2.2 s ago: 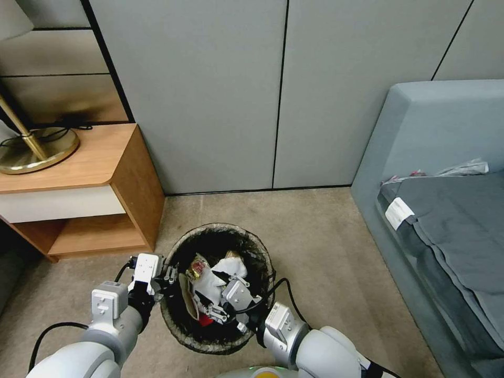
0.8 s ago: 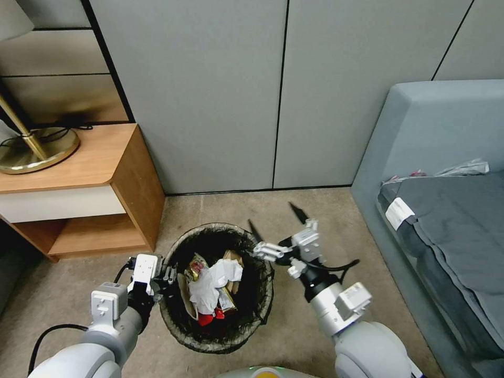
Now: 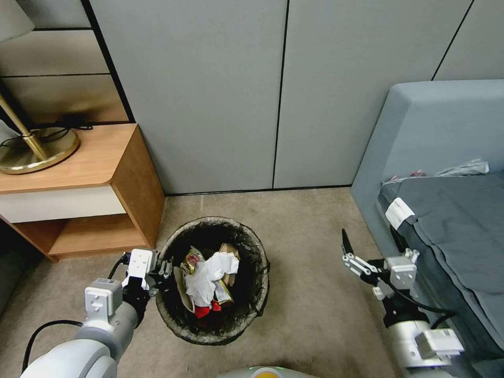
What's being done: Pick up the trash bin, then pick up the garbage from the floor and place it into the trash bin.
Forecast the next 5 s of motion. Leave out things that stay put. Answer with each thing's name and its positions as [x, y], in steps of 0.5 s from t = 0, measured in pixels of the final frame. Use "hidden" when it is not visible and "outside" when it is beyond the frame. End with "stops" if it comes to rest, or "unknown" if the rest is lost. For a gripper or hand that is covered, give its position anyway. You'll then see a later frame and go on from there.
black-lined trash bin: [213, 281] [213, 282] [213, 283] [212, 281] [211, 280] [212, 281] [212, 284] [213, 287] [212, 291] stops
crumpled white tissue: [210, 276] [210, 278] [210, 279] [209, 277] [209, 276] [209, 276] [210, 279] [211, 282] [209, 286] stops
crushed red and white paper cup: hidden hidden hidden hidden [317, 268] [355, 287] [358, 287] [359, 286] [359, 286] [358, 286] [361, 281]
robot's left gripper: [167, 255] [169, 255] [168, 257] [166, 255] [166, 255] [167, 256] [168, 258] [168, 260] stops
robot's right gripper: [368, 234] [375, 242] [374, 239] [370, 241] [367, 243] [366, 244] [377, 256] [369, 266] [354, 276] stops

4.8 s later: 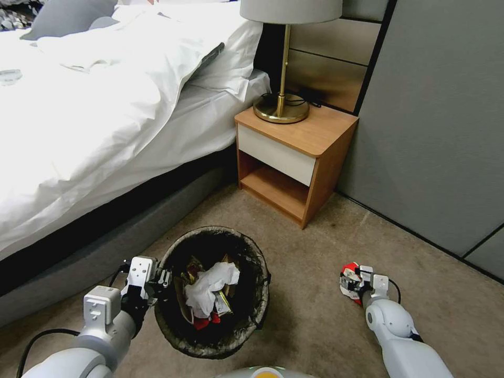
crumpled white tissue: [209, 287] [210, 287] [211, 287] [211, 288] [212, 289] [212, 290] [213, 289] [215, 287] [216, 285] [216, 282] [215, 277]
crushed red and white paper cup: [358, 286] [364, 275] [370, 263] [368, 238] [317, 205] [254, 229] [224, 257] [215, 277] [206, 297] [203, 297] [203, 292]
robot's right gripper: [354, 277] [354, 282] [359, 278] [370, 229] [310, 203] [247, 232] [210, 279] [214, 287] [239, 250] [345, 187] [396, 223]

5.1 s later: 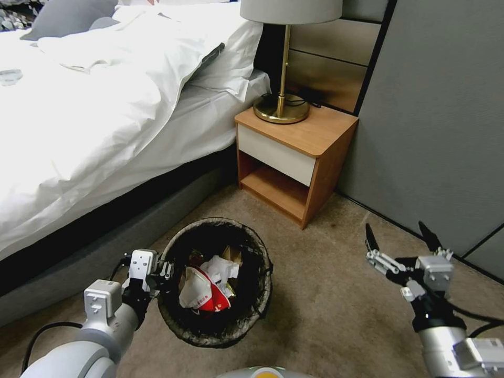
black-lined trash bin: [215, 282] [215, 282] [214, 284] [214, 286] [213, 289] stops
crushed red and white paper cup: [202, 291] [202, 291] [202, 293] [202, 295] [201, 298] stops
yellow snack wrapper: hidden hidden [261, 269] [275, 270] [290, 274] [300, 276] stops
clear plastic bottle with green label: hidden hidden [149, 376] [150, 372] [157, 363] [165, 357] stops
robot's left gripper: [170, 257] [169, 256] [169, 258] [169, 260] [168, 262] stops
robot's right gripper: [397, 231] [395, 243] [395, 247] [390, 251] [391, 253] [381, 256] [349, 261] [321, 265] [306, 263] [302, 257] [307, 262]

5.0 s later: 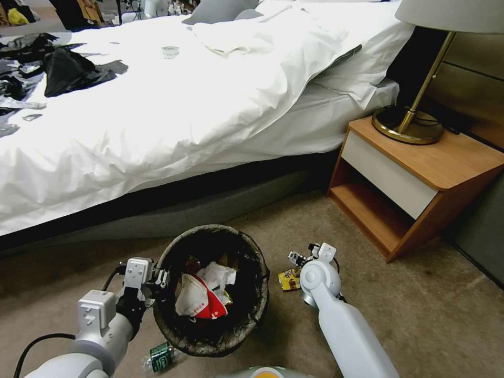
yellow snack wrapper: [302, 276] [302, 276] [302, 276] [301, 276] [301, 273] [308, 253] [309, 212] [275, 196] [229, 232] [203, 276] [202, 290]
robot's right gripper: [307, 262] [307, 264] [308, 267] [307, 268] [307, 268] [315, 256] [321, 208] [287, 183] [230, 229] [208, 271] [207, 273]

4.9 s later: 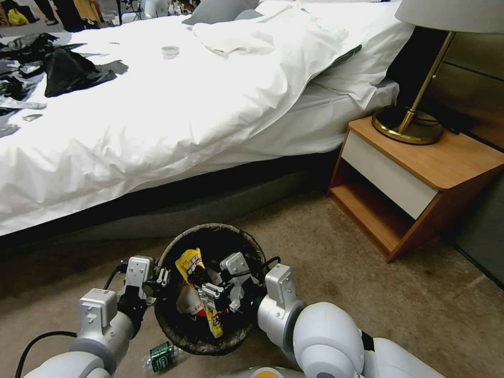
yellow snack wrapper: [202, 290] [202, 289] [210, 288] [220, 288] [218, 289] [216, 290] [216, 291] [216, 290] [216, 288] stops
clear plastic bottle with green label: [167, 356] [167, 356] [167, 356] [167, 356] hidden hidden [239, 318] [269, 318] [300, 323] [313, 325] [315, 324]
robot's right gripper: [206, 275] [219, 257] [285, 210] [366, 217] [376, 227] [378, 230] [376, 231] [374, 232] [373, 237] [373, 241] [374, 243]

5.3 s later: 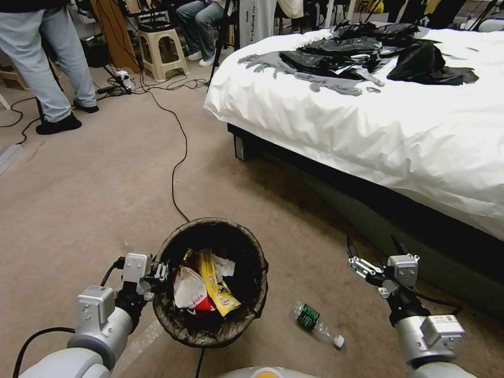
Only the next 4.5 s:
clear plastic bottle with green label: [317, 324] [313, 299] [311, 289] [311, 289] [311, 289] [311, 289] [311, 289] [314, 273] [316, 257] [300, 195]
robot's right gripper: [373, 243] [371, 243] [360, 244] [332, 265] [318, 284] [310, 284] [312, 286] [310, 285] [314, 273] [307, 205]

